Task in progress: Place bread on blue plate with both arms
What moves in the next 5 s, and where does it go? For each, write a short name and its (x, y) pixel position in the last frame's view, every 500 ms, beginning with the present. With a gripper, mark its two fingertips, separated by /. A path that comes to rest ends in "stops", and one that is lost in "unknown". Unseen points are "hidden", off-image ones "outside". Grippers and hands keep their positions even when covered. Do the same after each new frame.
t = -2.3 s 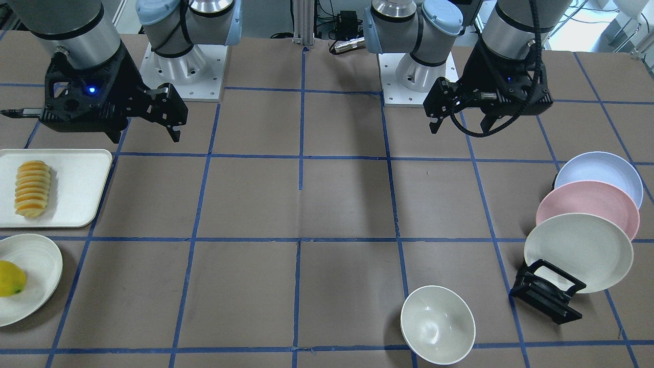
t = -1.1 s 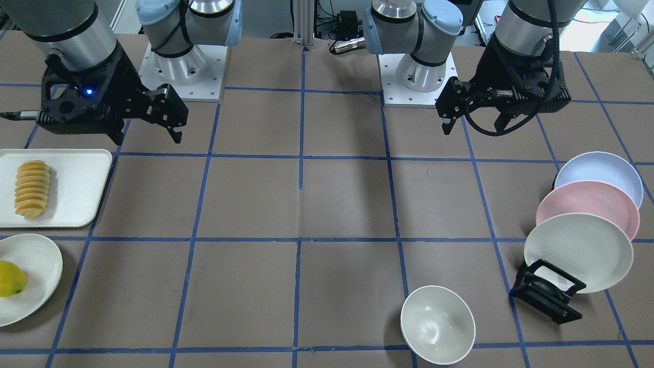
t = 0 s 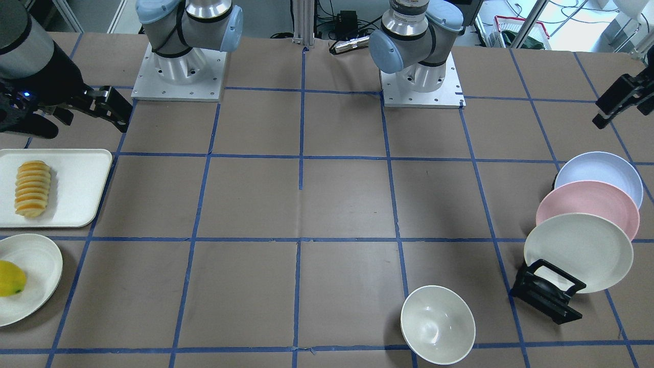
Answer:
blue plate: (599, 185) (599, 185) (599, 185) (599, 185) (599, 185) (599, 185) (600, 184) (601, 182) (606, 175) (620, 157) (634, 138)
robot's left gripper: (641, 114)/(599, 126) outside/(640, 124) outside outside outside/(634, 180) (641, 189)/(619, 189) (632, 188)/(614, 189) (623, 188)/(619, 189) (636, 183)/(634, 183) outside outside
robot's right gripper: (126, 127)/(75, 120) (100, 131)/(51, 121) (66, 145)/(12, 139) (53, 152)/(2, 148) (51, 152)/(4, 150) (40, 158)/outside (31, 162)/outside (18, 173)/outside (24, 168)/outside (44, 173)/(5, 178) (48, 174)/(10, 178)

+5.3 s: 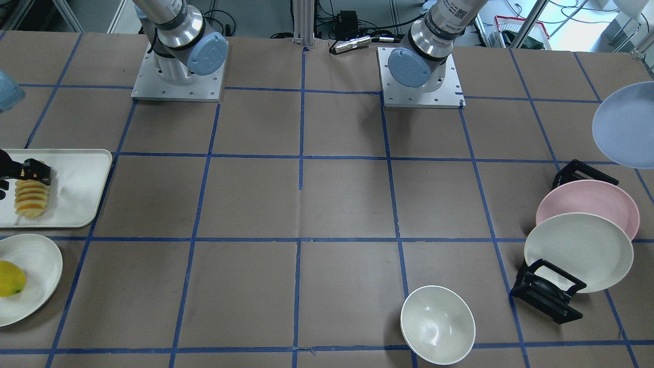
striped yellow bread roll: (33, 189) (33, 189) (33, 189) (33, 187) (30, 182) (24, 181) (21, 181) (31, 183) (105, 194) (178, 204) (230, 213)
blue plate: (644, 126) (596, 144) (540, 167) (385, 240) (336, 243) (305, 238) (299, 236) stops
robot's left gripper: outside outside (569, 177)/(569, 177) (434, 238)/(434, 238) (364, 248)/(364, 248) (339, 246)/(339, 246) (335, 242)/(335, 242) (351, 249)/(329, 243) (417, 253)/(377, 249) (479, 207)/(434, 208) (483, 157)/(436, 158)
robot's right gripper: (48, 181)/(9, 185) (52, 184)/(14, 188) (47, 186)/(24, 189) (42, 185)/(30, 187) (36, 180)/(31, 181) (30, 179)/(26, 180) (27, 182)/(22, 182) (33, 181)/(28, 181) (91, 190)/(86, 190) (182, 202)/(177, 202) (257, 212)/(252, 211)

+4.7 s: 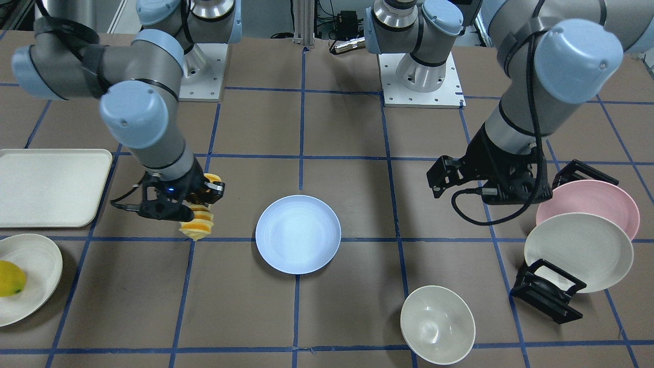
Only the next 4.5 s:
striped yellow bread roll: (202, 208) (244, 216) (282, 224) (285, 225) (287, 227) stops
robot's left gripper: (484, 186)/(438, 187) (481, 151)/(434, 152) (479, 139)/(433, 140) stops
robot's right gripper: (210, 205)/(206, 204) (272, 214)/(267, 214) (283, 221)/(278, 220) (284, 222)/(280, 222) (294, 223)/(269, 220) (291, 231)/(255, 227) (223, 207)/(177, 206) (180, 143)/(122, 144) (184, 136)/(129, 138) (185, 148)/(131, 149)

